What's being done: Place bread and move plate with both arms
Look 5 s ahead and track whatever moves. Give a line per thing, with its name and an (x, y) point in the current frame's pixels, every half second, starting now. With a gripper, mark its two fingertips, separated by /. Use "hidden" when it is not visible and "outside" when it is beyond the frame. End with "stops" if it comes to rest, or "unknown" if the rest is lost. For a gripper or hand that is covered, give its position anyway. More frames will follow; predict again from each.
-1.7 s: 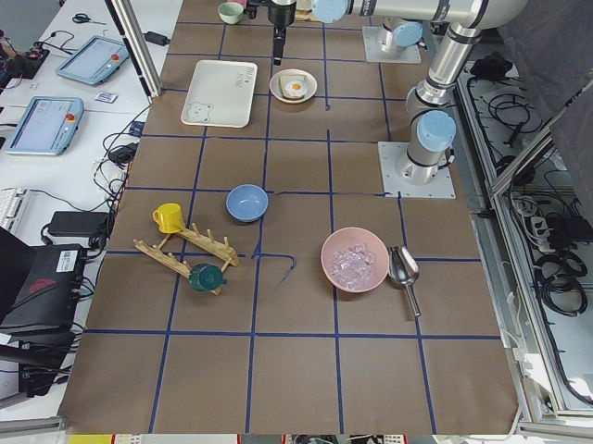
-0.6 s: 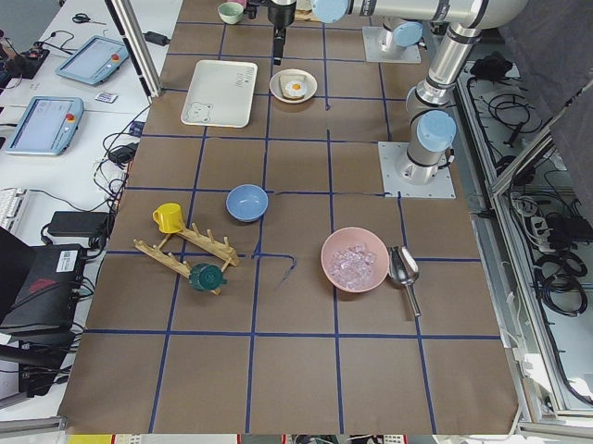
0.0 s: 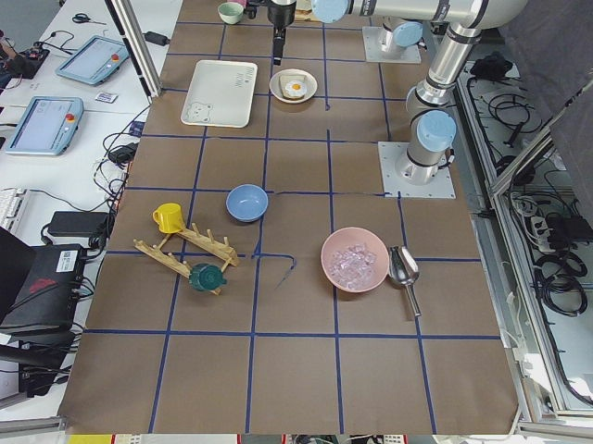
robot's right gripper: outside outside outside outside outside outside outside (294, 8)/outside (295, 10)/outside stops

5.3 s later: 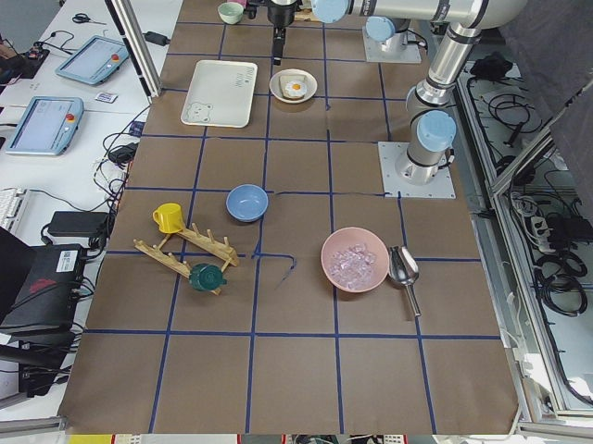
plain bread slice: (302, 5) hidden hidden hidden hidden (296, 48) (295, 53) (295, 61) (295, 68) (294, 71) (294, 74)
robot's right gripper: (299, 10)/(301, 2) (301, 5)/(301, 3) outside outside outside (292, 34)/(292, 32) (296, 54)/(296, 52) (296, 61)/(296, 60) (298, 65)/(298, 63) (296, 69)/(296, 67) (295, 74)/(296, 64)

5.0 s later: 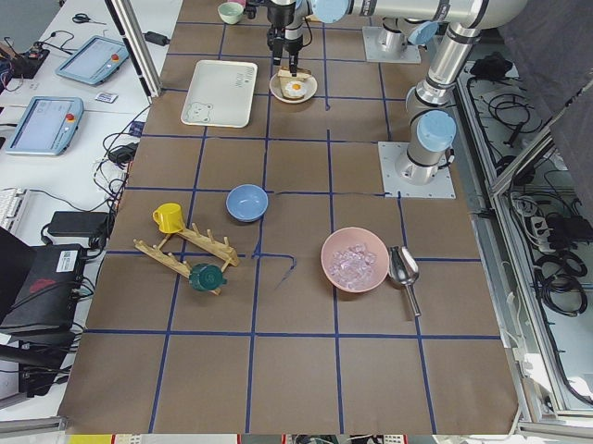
plain bread slice: (294, 74) (293, 77) (293, 80) (293, 80) (293, 80) (293, 81) (292, 81) (290, 82) (285, 79) (270, 74) (246, 72)
round cream plate: (293, 86) (293, 86) (293, 86) (293, 86) (293, 86) (293, 86) (292, 87) (291, 88) (286, 84) (270, 79) (246, 77)
bread slice with fried egg: (293, 87) (293, 87) (293, 87) (293, 87) (293, 87) (293, 87) (292, 88) (291, 88) (286, 85) (270, 81) (247, 79)
robot's left gripper: (277, 65)/(278, 46) (277, 65)/(278, 46) (286, 77)/(282, 58) (302, 90)/(293, 74) (309, 103)/(300, 87) (310, 107)/(301, 93) (308, 108)/(301, 97) (304, 105)/(302, 101) (300, 100)/(300, 100) (287, 86)/(286, 86) (261, 86)/(261, 85)
robot's right gripper: (295, 74)/(296, 64) (286, 68)/(289, 53) (268, 22)/(270, 8) outside stops

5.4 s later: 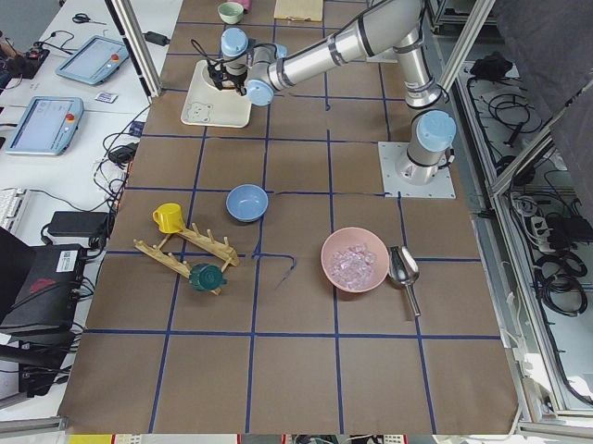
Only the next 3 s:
plain bread slice: (225, 70) (224, 78) (222, 83) stops
round cream plate: (225, 75) (224, 83) (222, 89) stops
bread slice with fried egg: (226, 78) (224, 85) (223, 91) stops
robot's left gripper: (238, 91)/(238, 90) (234, 99)/(234, 98) (234, 104)/(231, 97) (248, 91)/(240, 72) (279, 69)/(273, 50) (286, 66)/(285, 48) (284, 63)/(284, 45)

